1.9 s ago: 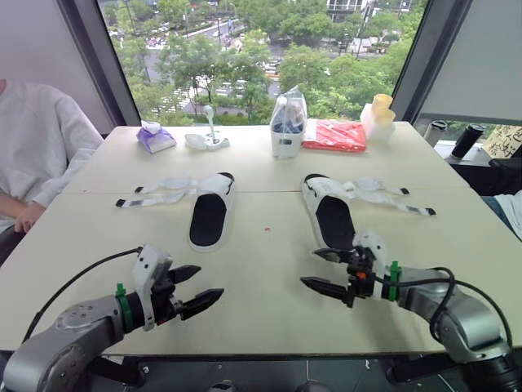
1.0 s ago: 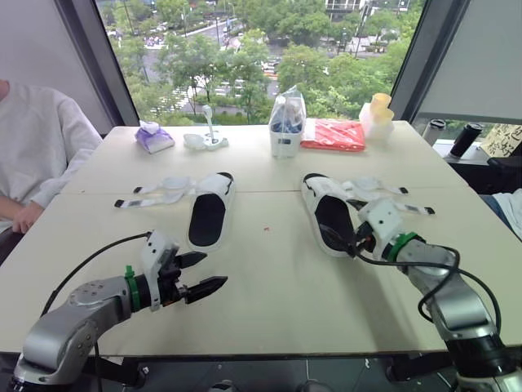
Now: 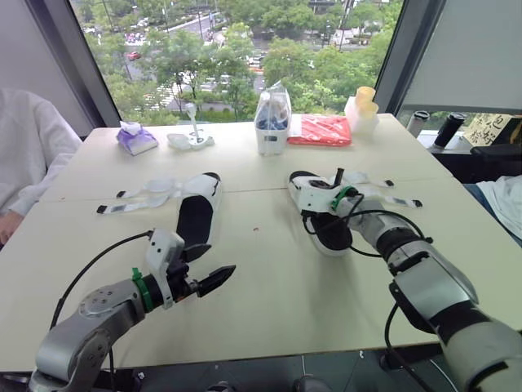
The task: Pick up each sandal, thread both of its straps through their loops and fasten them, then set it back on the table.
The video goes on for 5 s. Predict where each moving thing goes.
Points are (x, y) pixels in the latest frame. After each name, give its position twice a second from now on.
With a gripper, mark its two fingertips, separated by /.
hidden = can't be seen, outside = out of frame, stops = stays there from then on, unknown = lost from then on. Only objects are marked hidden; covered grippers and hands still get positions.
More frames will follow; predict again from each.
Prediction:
white sandal with black insole: (321, 211) (304, 254) (299, 272) (298, 271) (298, 272) (304, 273) (305, 273) (305, 273) (305, 274) (308, 276) (312, 278)
left gripper: (212, 245)/(237, 265) (220, 246)/(244, 272) (225, 252)/(246, 280) (236, 256)/(249, 282) (246, 275)/(249, 282) (251, 282)/(252, 286) (253, 282)/(253, 286) (254, 282)/(254, 286) (253, 282)/(253, 286) (256, 283)/(256, 287) (260, 284)/(260, 288)
right gripper: (310, 181)/(305, 190) (280, 244)/(282, 249) (268, 255)/(276, 269) (310, 232)/(318, 259) (309, 201)/(314, 209) (313, 197)/(307, 206) (306, 200)/(304, 205) (297, 192)/(299, 195) (270, 235)/(272, 238) (304, 279)/(309, 324) (311, 312)/(304, 342)

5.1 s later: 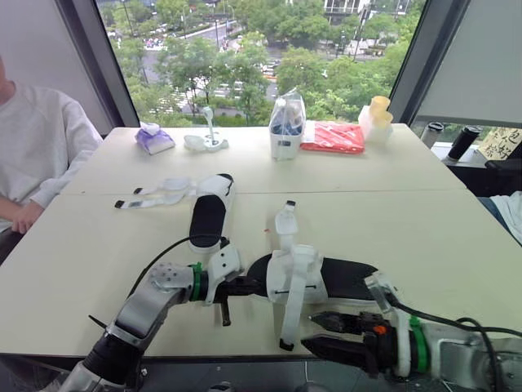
white sandal with black insole: (313, 278) (313, 278) (314, 279) (318, 282) (319, 283) (319, 286) (322, 290) stops
right gripper: (310, 318)/(300, 341) (290, 312)/(278, 323) (284, 309)/(281, 310) (295, 269)/(293, 268) (300, 261)/(298, 259) (299, 269)/(297, 268) (297, 271)/(296, 269) (296, 269)/(295, 267) (296, 266)/(294, 265) (298, 268)/(296, 266) (302, 273)/(300, 271)

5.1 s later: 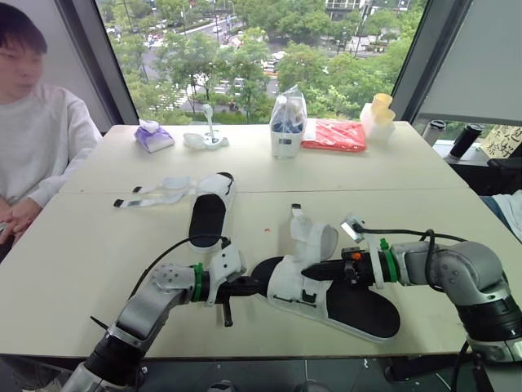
white sandal with black insole: (324, 292) (325, 296) (325, 299) (338, 296) (340, 295) (343, 300) (347, 310) (350, 316) stops
left gripper: (263, 284)/(263, 288) (264, 287)/(264, 291) (265, 292)/(265, 296) (285, 301)/(285, 305) (287, 301)/(287, 305) (287, 301)/(287, 305) (288, 301)/(288, 305) (289, 301)/(289, 305) (290, 301)/(290, 305) (290, 301)/(290, 305) (292, 305)/(292, 309)
right gripper: (303, 274)/(301, 272) (301, 272)/(300, 270) (300, 266)/(299, 265) (315, 271)/(313, 269) (316, 274)/(315, 272) (319, 281)/(318, 279) (322, 292)/(321, 291) (321, 299)/(319, 297) (318, 304)/(316, 302) (327, 305)/(325, 305) (351, 294)/(347, 303)

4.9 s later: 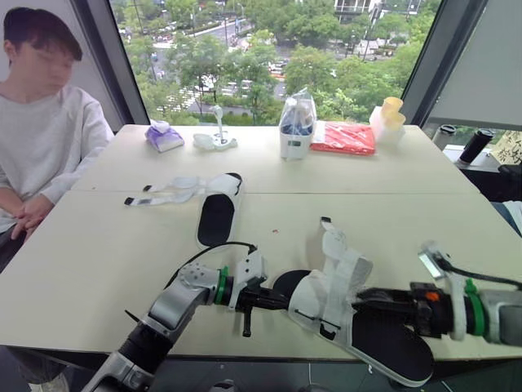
white sandal with black insole: (352, 318) (352, 308) (338, 283) (334, 276) stops
left gripper: (290, 301)/(290, 305) (303, 318)/(302, 323) (312, 305)/(311, 310) (303, 264)/(303, 269) stops
right gripper: (356, 295)/(352, 305) (330, 292)/(330, 299) (312, 264)/(318, 273) (317, 260)/(318, 264) (366, 290)/(365, 296) (346, 296)/(344, 301) (332, 298)/(330, 302) (336, 325)/(335, 329) (348, 359)/(348, 365) (347, 332)/(347, 336) (336, 291)/(336, 292)

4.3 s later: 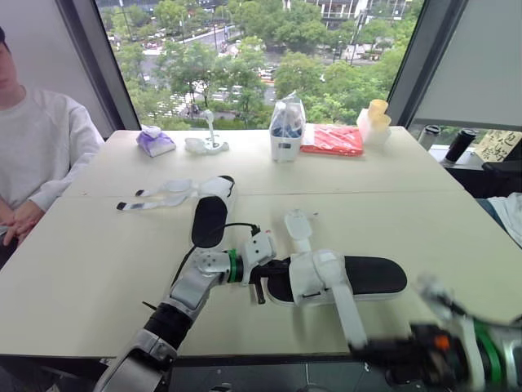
right gripper: (351, 348)/(351, 353) (341, 307)/(340, 310) (330, 267)/(330, 266) (322, 235)/(321, 233) (319, 239)/(318, 236) (317, 243)/(315, 240) (309, 230)/(306, 228) (297, 220)/(290, 215) (292, 214)/(284, 205) (289, 210)/(281, 201) (285, 214)/(273, 206)

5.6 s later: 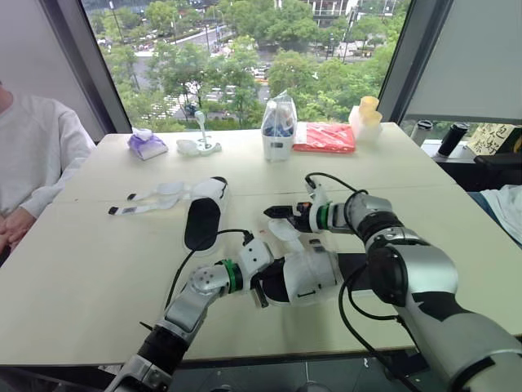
right gripper: (279, 218)/(263, 212) (276, 211)/(270, 208) (279, 197)/(275, 194) (288, 208)/(283, 206) (278, 218)/(269, 215) (262, 212)/(249, 208) (255, 200)/(250, 197) (263, 202)/(260, 200) (282, 241)/(281, 254) (304, 287)/(305, 320) (316, 315)/(319, 359)

